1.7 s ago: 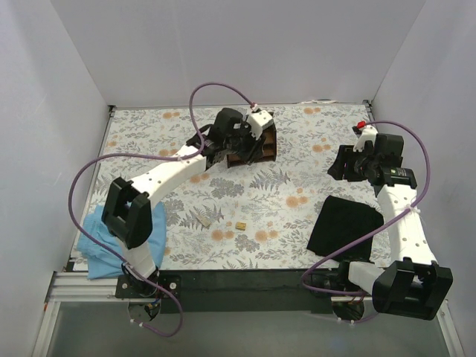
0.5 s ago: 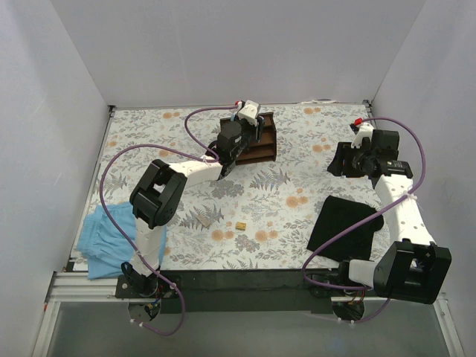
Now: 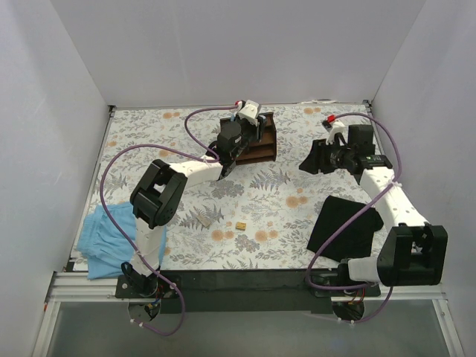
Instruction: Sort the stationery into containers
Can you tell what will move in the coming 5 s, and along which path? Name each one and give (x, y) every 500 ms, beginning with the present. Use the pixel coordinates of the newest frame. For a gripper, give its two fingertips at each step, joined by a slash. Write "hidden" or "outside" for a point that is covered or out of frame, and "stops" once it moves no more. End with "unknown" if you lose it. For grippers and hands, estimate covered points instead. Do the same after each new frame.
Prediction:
blue and grey glue stick: (263, 120) (266, 161) (262, 177) (253, 187) (244, 193) (237, 190) (235, 189) (234, 186) (253, 185) (276, 184) (285, 178)
robot's left gripper: (260, 117)/(267, 120) (260, 155)/(267, 159) (263, 176)/(269, 181) (249, 184)/(259, 191) (244, 151)/(263, 162) (223, 131)/(225, 131) (221, 167)/(222, 167) (226, 180)/(227, 180) (238, 196)/(239, 196) (227, 193)/(228, 193) (219, 190)/(221, 190)
robot's right gripper: (300, 166)/(309, 164) (300, 166)/(309, 163) (299, 176)/(309, 172) (298, 175)/(307, 170) (287, 172)/(296, 170) (267, 165)/(273, 166) (269, 167)/(277, 170) (270, 169)/(278, 172) (271, 177)/(279, 180) (263, 174)/(275, 173) (275, 175)/(286, 173)

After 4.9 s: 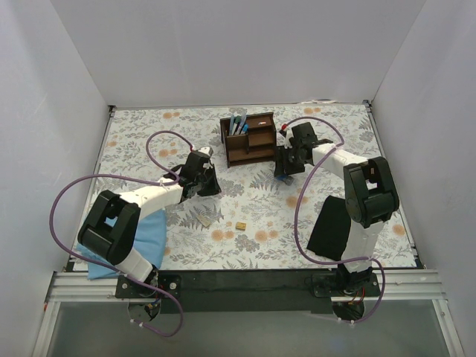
blue and grey glue stick: (285, 178) (287, 176) (288, 176) (287, 171) (281, 140) (268, 128) (259, 135) (257, 138) (255, 136) (255, 133) (256, 123)
robot's left gripper: (219, 190)/(221, 190) (219, 190)/(221, 189) (220, 192)/(221, 191) (221, 191)/(223, 191) (218, 186)/(220, 186) (217, 185)/(219, 185) (219, 179)/(221, 179) (222, 179)/(224, 179) stops
robot's right gripper: (275, 175)/(286, 173) (278, 170)/(285, 166) (280, 175)/(288, 170) (282, 175)/(287, 171) (277, 148)/(282, 145) (260, 131)/(265, 127) (256, 132)/(261, 129) (253, 134)/(258, 131) (251, 133)/(256, 130) (252, 132)/(257, 128) (252, 119)/(258, 116)

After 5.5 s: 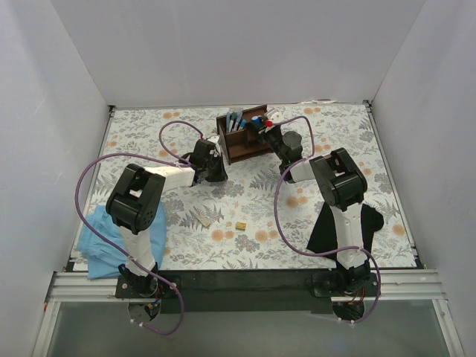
robot's left gripper: (226, 177)/(227, 177) (226, 176)/(228, 176) (227, 176)/(228, 176) (227, 176)/(229, 176) (228, 175)/(229, 175) (228, 175)/(229, 175) (228, 174)/(229, 174) (224, 174)/(228, 174) (203, 154)/(222, 155) (168, 181)/(190, 181) (169, 187)/(190, 187)
robot's right gripper: (253, 121)/(258, 117) (251, 122)/(260, 116) (253, 125)/(261, 120) (254, 121)/(260, 118) (251, 118)/(257, 114) (245, 117)/(259, 108) (245, 115)/(261, 105) (259, 83)/(279, 71) (266, 126)/(281, 106) (255, 222)/(254, 202) (244, 222)/(249, 205)

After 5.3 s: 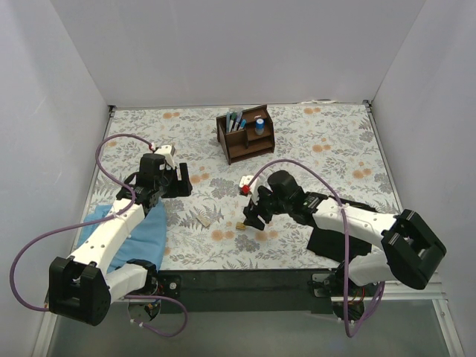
small yellow eraser: (241, 225) (241, 225) (241, 225) (241, 225) (241, 225) (241, 225) (241, 224) (244, 190) (245, 156) (243, 144) hidden
robot's left gripper: (172, 188)/(192, 187) (173, 187)/(193, 185) (189, 158)/(196, 157) (179, 173)/(195, 170) (180, 172)/(195, 168) (180, 173)/(195, 169) (181, 175)/(196, 171) (182, 174)/(197, 170) (181, 173)/(196, 169) (178, 172)/(193, 169) (176, 173)/(191, 169)
robot's right gripper: (243, 223)/(248, 207) (243, 226)/(249, 212) (241, 191)/(249, 180) (244, 224)/(252, 211) (237, 227)/(243, 210) (241, 231)/(245, 218) (241, 229)/(242, 223) (245, 189)/(248, 185) (244, 151)/(248, 149) (244, 146)/(248, 145) (241, 149)/(246, 148)

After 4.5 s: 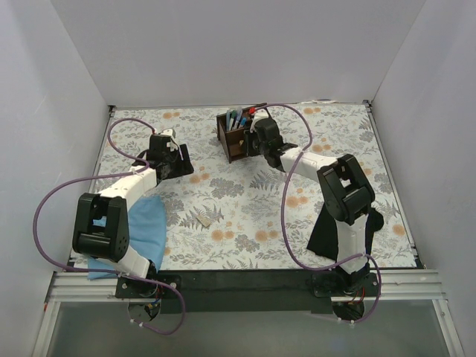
brown wooden desk organizer: (246, 132) (246, 132) (246, 132) (246, 132) (246, 132) (246, 132) (245, 133) (241, 133) (236, 134) (231, 135) (231, 135)
blue and grey glue stick: hidden hidden hidden (260, 125) (260, 125) (260, 125) (258, 126) (255, 127) (249, 129) (244, 131) (244, 131)
small yellow eraser: (243, 144) hidden hidden (242, 148) (242, 148) (242, 148) (240, 148) (236, 149) (229, 150) (223, 150) hidden
robot's left gripper: (178, 173)/(193, 169) (176, 173)/(191, 169) (176, 173)/(191, 169) (183, 192)/(195, 190) (195, 204)/(200, 202) (213, 147)/(214, 146) (214, 144)/(216, 144) (214, 144)/(215, 144) (208, 151)/(209, 151) (187, 156)/(196, 154) (211, 165)/(212, 165)
robot's right gripper: (244, 146)/(248, 145) (241, 149)/(246, 148) (240, 151)/(254, 148) (262, 156)/(274, 151) (297, 141)/(306, 140) (289, 121)/(289, 121) (274, 129)/(274, 129) (267, 139)/(267, 139) (260, 144)/(260, 144) (270, 151)/(270, 151) (265, 158)/(270, 156)

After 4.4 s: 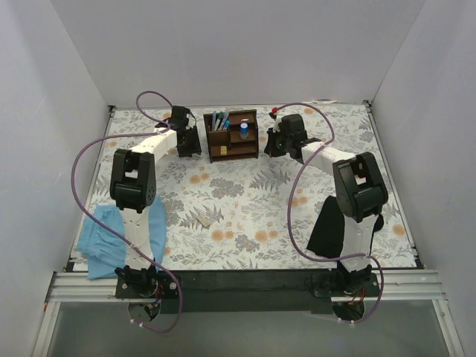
robot's left gripper: (191, 155)/(199, 153) (205, 162)/(207, 162) (222, 164)/(223, 164) (229, 157)/(230, 157) (226, 154)/(228, 155) (224, 154)/(227, 155) (183, 174)/(194, 194) (198, 203)/(193, 224) (207, 206)/(201, 217) (209, 213)/(202, 223) (209, 217)/(203, 224)
robot's right gripper: (266, 150)/(266, 150) (265, 156)/(271, 154) (268, 164)/(273, 162) (271, 165)/(276, 162) (273, 163)/(278, 161) (273, 164)/(278, 161) (275, 166)/(283, 162) (276, 175)/(286, 167) (276, 179)/(285, 170) stops

